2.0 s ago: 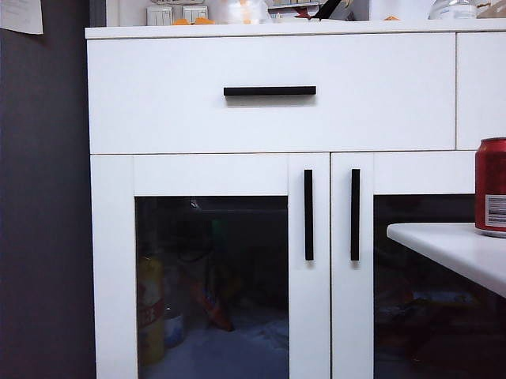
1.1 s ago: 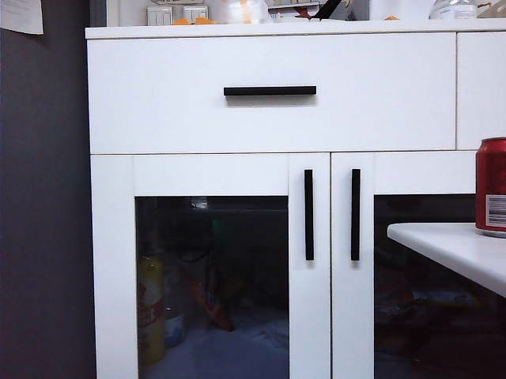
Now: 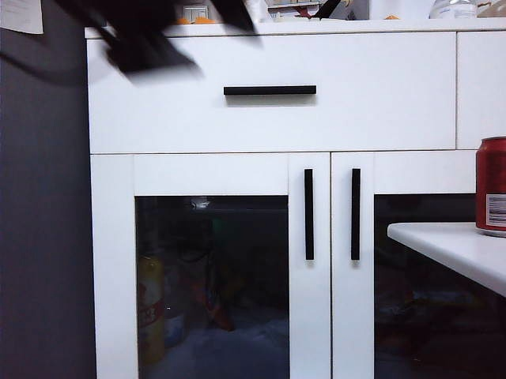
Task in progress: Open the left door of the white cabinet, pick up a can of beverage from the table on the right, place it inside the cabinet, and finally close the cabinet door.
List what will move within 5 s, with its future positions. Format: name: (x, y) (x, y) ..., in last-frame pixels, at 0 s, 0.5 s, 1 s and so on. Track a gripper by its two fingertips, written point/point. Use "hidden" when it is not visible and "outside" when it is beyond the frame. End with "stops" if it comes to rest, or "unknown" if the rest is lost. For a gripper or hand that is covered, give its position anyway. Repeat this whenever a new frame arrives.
robot's left gripper: (192, 57)/(249, 27) (278, 143)/(333, 129) (292, 185)/(345, 178) (292, 193)/(342, 187) (287, 190)/(336, 181) (309, 185)/(313, 185) (311, 186)/(315, 185) (311, 186)/(315, 185) (312, 187)/(316, 186) (315, 188)/(320, 187) (305, 186)/(310, 185)

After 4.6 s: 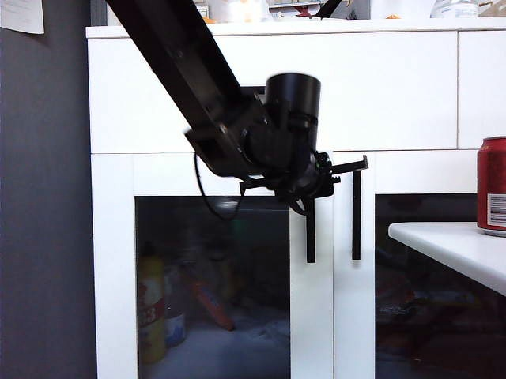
white cabinet door with glass panel: (213, 267) (212, 267) (209, 267) (206, 267) (203, 267) (201, 267) (201, 267) (200, 267) (189, 266) (141, 264) (56, 264)
robot's left gripper: (316, 187)/(320, 187) (302, 186)/(306, 185) (282, 185)/(287, 185) (274, 181)/(279, 181) (258, 180)/(263, 179) (264, 182)/(269, 182) (266, 182)/(271, 182) (242, 151)/(300, 139) (203, 127)/(266, 102) (78, 15)/outside outside
robot's right gripper: outside outside (364, 99)/(407, 118) (335, 151)/(337, 152) (322, 146)/(323, 147) (292, 194)/(292, 195) (287, 189)/(288, 190) (285, 183)/(286, 184) (278, 178)/(278, 179) (165, 166)/(166, 167) (75, 131)/(77, 132)

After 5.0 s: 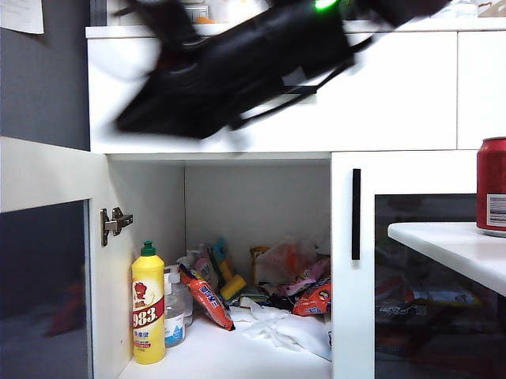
red beverage can: (497, 187) (497, 187) (497, 187) (497, 187) (497, 187) (497, 187) (498, 187) (500, 187) (501, 187) (445, 159) (370, 121)
robot's left gripper: outside outside outside (244, 20)/outside (242, 32)/outside (239, 42)/outside (238, 48)/outside (238, 49)/outside (237, 51)/(294, 0) (236, 53)/(294, 2) (226, 19)/outside
robot's right gripper: (95, 127)/(97, 129) outside (504, 2)/outside (503, 113)/outside (466, 156)/outside (472, 164)/outside (480, 161)/outside (471, 161)/outside (471, 160)/outside (477, 161)/outside (416, 94)/(465, 97)

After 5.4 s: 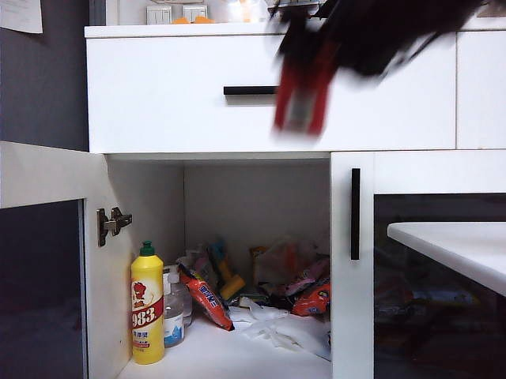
red beverage can: (305, 88) (235, 202) (194, 235) (176, 242) (190, 249) (199, 266) (202, 272) (203, 273) (200, 295) (195, 348) (195, 348)
robot's right gripper: (280, 52)/(321, 63) (208, 172)/(244, 178) (157, 202)/(194, 204) (162, 203)/(198, 203) (177, 223)/(212, 225) (183, 231)/(217, 234) (177, 250)/(212, 246) (178, 251)/(213, 247) (180, 249)/(214, 246) (176, 230)/(219, 229) (158, 214)/(203, 223)

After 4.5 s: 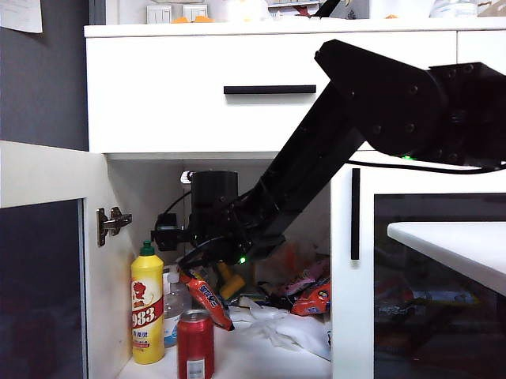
robot's right gripper: (175, 230)/(220, 229) (162, 219)/(206, 225) (151, 214)/(182, 226) (143, 219)/(158, 219) (139, 219)/(154, 219) (144, 245)/(160, 243) (153, 239)/(170, 235) (186, 220)/(204, 215) (226, 25)/(245, 27) outside outside

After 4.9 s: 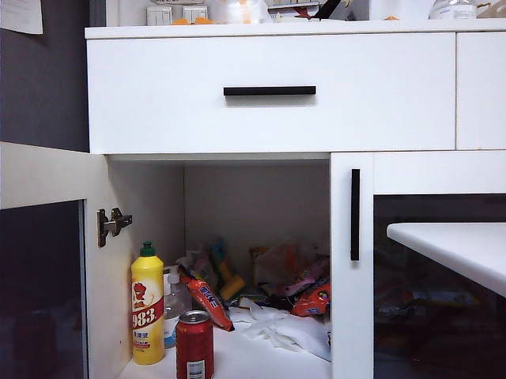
white cabinet door with glass panel: (48, 266) (48, 266) (48, 266) (48, 266) (49, 266) (51, 263) (66, 259) (94, 258) (175, 262) (206, 265) (213, 266)
robot's left gripper: outside outside (7, 21)/(21, 21) outside outside (12, 121)/(14, 119) (48, 96)/(49, 94) (79, 157)/(81, 156) (176, 163)/(177, 162) (208, 170)/(209, 169) (238, 182)/(239, 182)

